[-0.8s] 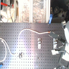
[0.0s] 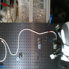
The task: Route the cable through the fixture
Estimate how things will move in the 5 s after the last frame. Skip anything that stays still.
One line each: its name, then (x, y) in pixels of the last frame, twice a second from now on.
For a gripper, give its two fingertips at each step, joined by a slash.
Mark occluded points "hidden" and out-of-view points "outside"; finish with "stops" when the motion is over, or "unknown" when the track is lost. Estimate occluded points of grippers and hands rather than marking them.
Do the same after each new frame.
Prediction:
robot's right gripper: (59, 43)/(59, 42) (56, 45)/(56, 44) (54, 44)/(54, 43) (53, 45)/(53, 44) (53, 44)/(53, 44) (53, 44)/(53, 44) (53, 44)/(53, 43) (53, 43)/(53, 42) (53, 44)/(53, 44) (52, 44)/(52, 43) (52, 44)/(52, 43)

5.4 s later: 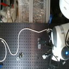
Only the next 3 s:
robot's right gripper: (52, 44)/(52, 44) (51, 45)/(51, 44) (51, 45)/(51, 44) (50, 45)/(51, 44) (50, 44)/(50, 43) (49, 43)/(49, 42) (48, 42)/(48, 42)

